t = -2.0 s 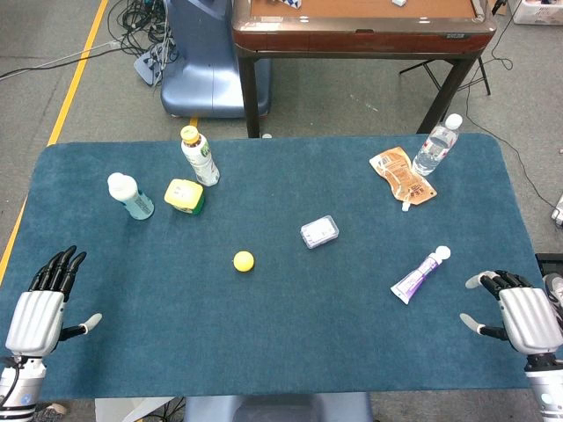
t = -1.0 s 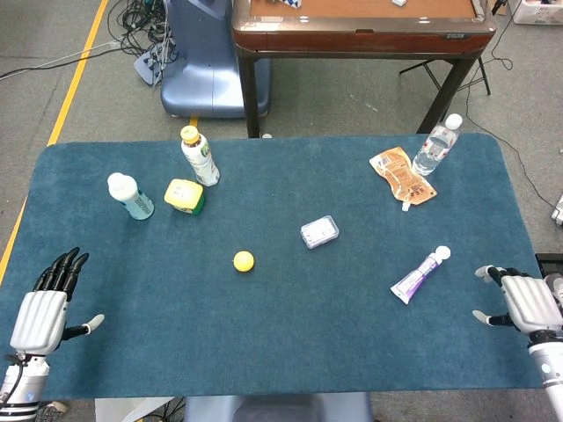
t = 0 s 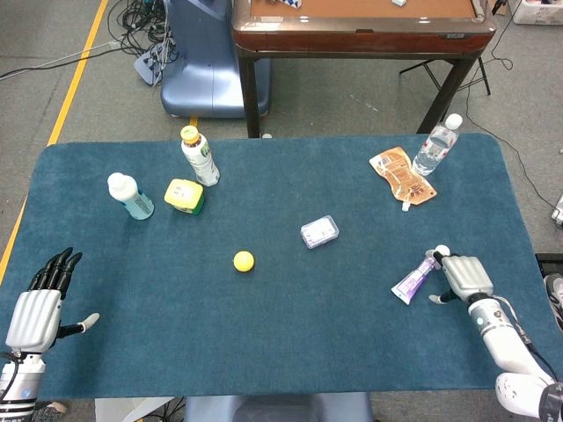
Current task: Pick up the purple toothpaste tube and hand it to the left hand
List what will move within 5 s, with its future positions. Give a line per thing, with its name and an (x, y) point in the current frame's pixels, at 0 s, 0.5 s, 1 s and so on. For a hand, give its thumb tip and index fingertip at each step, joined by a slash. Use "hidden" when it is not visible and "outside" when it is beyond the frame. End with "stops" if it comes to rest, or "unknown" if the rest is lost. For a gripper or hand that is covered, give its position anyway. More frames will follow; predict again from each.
purple toothpaste tube: (420, 276) (409, 273) (409, 273) (407, 273) (412, 273) (412, 273) (388, 275) (362, 276) (375, 275) (375, 275) (390, 271)
left robot hand: (98, 315)/(82, 252) (97, 315)/(79, 251) (102, 315)/(87, 252) (97, 315)/(80, 252) (95, 316)/(78, 252) (97, 316)/(80, 253) (92, 317)/(74, 254) (89, 317)/(69, 255) (91, 318)/(71, 256) stops
right robot hand: (430, 297)/(427, 254) (414, 291)/(406, 245) (442, 283)/(439, 238) (408, 278)/(400, 234) (385, 289)/(370, 245) (429, 293)/(421, 249) (400, 293)/(387, 249) (373, 294)/(355, 250) (369, 323)/(342, 280) (377, 326)/(349, 286) (400, 316)/(374, 275)

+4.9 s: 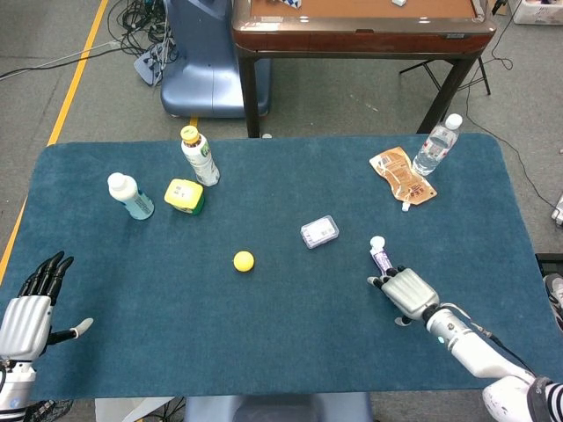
purple toothpaste tube: (388, 271) (397, 271) (397, 271) (393, 276) (393, 276) (393, 276) (392, 274) (386, 272) (367, 266) (325, 263) (295, 271)
left robot hand: (91, 320)/(73, 257) (96, 318)/(78, 256) (93, 320)/(76, 257) (93, 320)/(76, 258) (91, 321)/(73, 258) (90, 321)/(70, 258) (89, 321)/(69, 258) (94, 311)/(80, 247) (115, 300)/(115, 238) (161, 291)/(185, 243) (198, 301)/(232, 263)
right robot hand: (396, 321)/(369, 280) (415, 297)/(398, 251) (395, 288)/(379, 244) (383, 301)/(363, 257) (389, 285)/(381, 258) (386, 288)/(378, 265) (385, 283)/(379, 265) (380, 279)/(375, 261) (364, 272)/(357, 255) (326, 268)/(316, 250) (297, 277)/(285, 258)

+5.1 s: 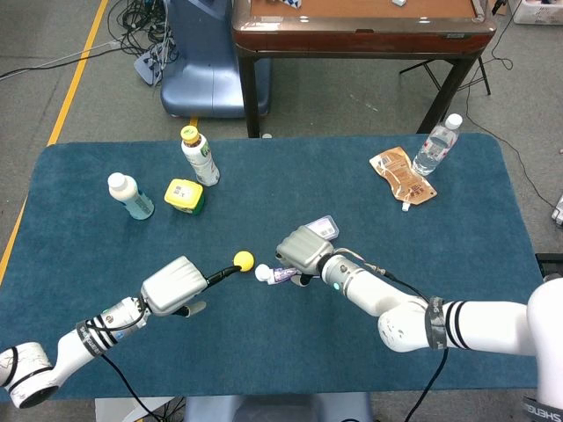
purple toothpaste tube: (289, 273) (274, 275) (270, 272) (270, 268) (275, 267) (271, 280) (242, 293) (217, 294) (205, 296) (199, 296) (198, 295)
left robot hand: (205, 304)/(240, 267) (218, 308)/(256, 273) (209, 305)/(244, 270) (198, 302)/(229, 264) (190, 298)/(216, 254) (171, 278)/(190, 231) (173, 273)/(192, 220) (187, 276)/(207, 219) (196, 280)/(217, 222) (197, 280)/(221, 223) (194, 276)/(217, 218)
right robot hand: (292, 279)/(280, 259) (277, 280)/(264, 261) (273, 276)/(261, 257) (272, 273)/(261, 253) (275, 271)/(266, 253) (270, 285)/(266, 269) (242, 299)/(240, 282) (216, 299)/(215, 282) (202, 300)/(202, 283) (194, 300)/(194, 281) (191, 298)/(194, 280)

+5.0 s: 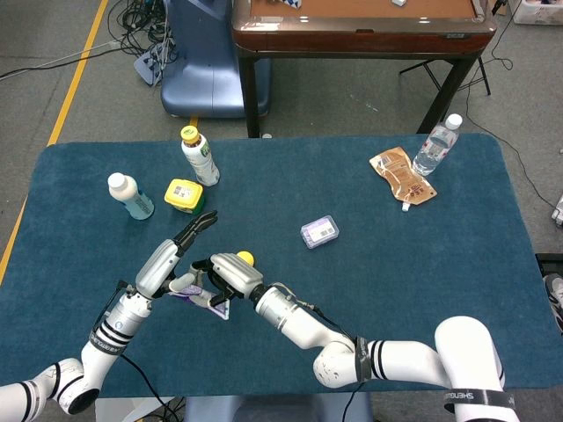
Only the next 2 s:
purple toothpaste tube: (198, 295) (199, 295) (247, 297) (263, 294) (264, 288)
left robot hand: (194, 276)/(217, 218) (193, 274)/(217, 217) (176, 271)/(193, 215) (172, 277)/(187, 220) (158, 278)/(158, 213)
right robot hand: (191, 298)/(194, 280) (191, 297)/(195, 280) (242, 301)/(238, 286) (269, 302)/(250, 275) (328, 264)/(314, 230)

